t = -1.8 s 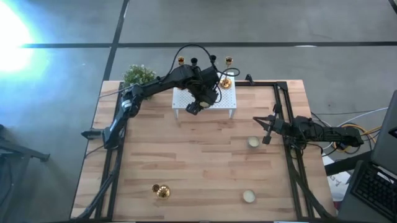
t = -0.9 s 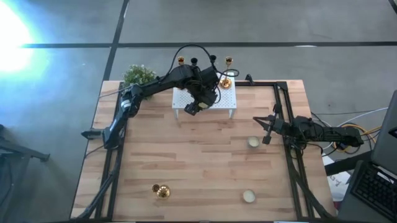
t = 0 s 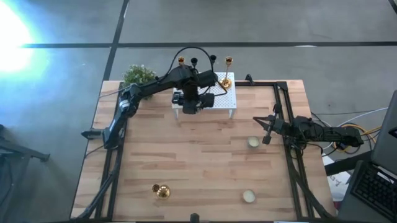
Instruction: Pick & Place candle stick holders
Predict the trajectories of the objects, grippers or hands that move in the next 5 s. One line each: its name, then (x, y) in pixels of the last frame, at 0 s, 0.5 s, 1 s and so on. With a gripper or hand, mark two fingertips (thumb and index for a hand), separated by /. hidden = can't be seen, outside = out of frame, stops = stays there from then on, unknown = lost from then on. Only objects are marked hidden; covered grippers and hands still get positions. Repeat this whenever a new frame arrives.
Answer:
yellow candle in metal tin: hidden (201, 100) (202, 101) (202, 97) (202, 92) (202, 91) (204, 90) stops
human hand: outside outside outside (204, 218)/(210, 213) (206, 216)/(212, 209) (205, 213)/(212, 206) (204, 212)/(212, 204) (200, 209)/(210, 203) (193, 205)/(208, 201) (191, 206)/(205, 202) (190, 207)/(205, 203)
robot's left gripper: (202, 107)/(191, 106) (203, 103)/(192, 102) (204, 104)/(192, 104) (207, 98)/(196, 97) (207, 91)/(197, 88) (210, 88)/(200, 86) (208, 89)/(198, 87) (210, 89)/(199, 87) stops

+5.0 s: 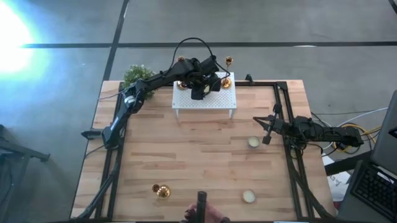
robot's left gripper: (211, 86)/(200, 85) (211, 84)/(199, 84) (212, 93)/(199, 95) (220, 94)/(215, 110) (211, 117)/(202, 131) (174, 119)/(169, 139) (163, 128)/(159, 145) (168, 127)/(167, 143) (157, 123)/(158, 134) (156, 122)/(157, 128) (154, 116)/(156, 121)
robot's right gripper: (253, 118)/(253, 118) (253, 118)/(253, 118) (253, 118)/(253, 118) (253, 118)/(253, 118) (253, 118)/(253, 118) (253, 118)/(253, 118) (253, 118)/(253, 118) (258, 113)/(258, 113) (263, 110)/(263, 110) (256, 114)/(256, 114) (265, 117)/(265, 117)

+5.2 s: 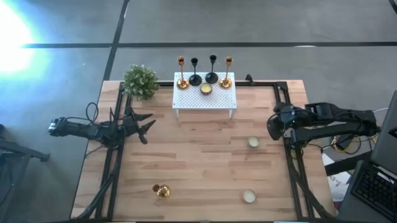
cream candle in metal tin: (253, 142) (253, 142) (253, 142) (253, 142) hidden (253, 142) (252, 142) (250, 142) (245, 137) (236, 126) (229, 105)
robot's right gripper: (267, 123)/(267, 123) (262, 124)/(262, 124) (259, 131)/(264, 127) (258, 138)/(266, 130) (253, 143)/(259, 134) (251, 147)/(258, 138) (248, 149)/(255, 140) (246, 150)/(252, 141) (241, 148)/(246, 140) (232, 134)/(233, 123) (226, 116)/(227, 105)

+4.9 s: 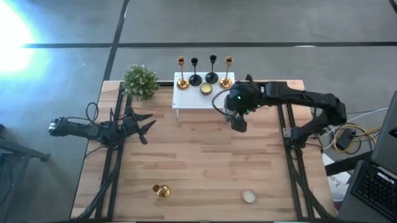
cream candle in metal tin: (230, 107) (226, 98) (225, 96) (224, 96) (223, 96) (223, 95) (222, 96) (221, 96) (221, 96) (220, 97) (218, 97)
robot's right gripper: (227, 120)/(229, 108) (223, 108)/(227, 98) (219, 103)/(227, 97) (217, 100)/(227, 97) (215, 101)/(225, 98) (217, 98)/(226, 95) (216, 100)/(226, 96) (216, 101)/(226, 96) (216, 101)/(226, 96) (215, 101)/(226, 96) (214, 98)/(226, 93)

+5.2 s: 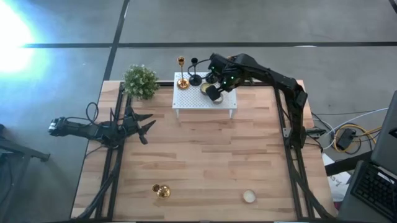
robot's right gripper: (214, 97)/(226, 91) (217, 104)/(228, 95) (224, 130)/(231, 117) (239, 170)/(246, 155) (254, 186)/(266, 175) (244, 198)/(256, 187) (244, 203)/(256, 192) (243, 203)/(254, 192) (242, 204)/(253, 193) stops

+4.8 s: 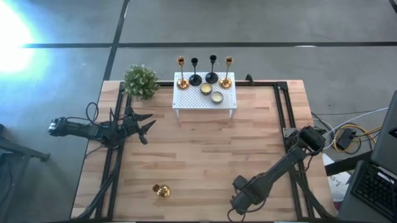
white candle in metal tin: hidden hidden hidden (209, 157) (194, 145) (185, 145) stops
robot's right gripper: (244, 202)/(252, 194) (245, 206)/(253, 197) (231, 194)/(237, 185) (206, 165)/(210, 156) (191, 155)/(193, 146) (184, 153)/(185, 143) (183, 152)/(184, 138) (198, 145)/(200, 129) (212, 140)/(215, 124) (224, 132)/(226, 119) (237, 130)/(238, 120)

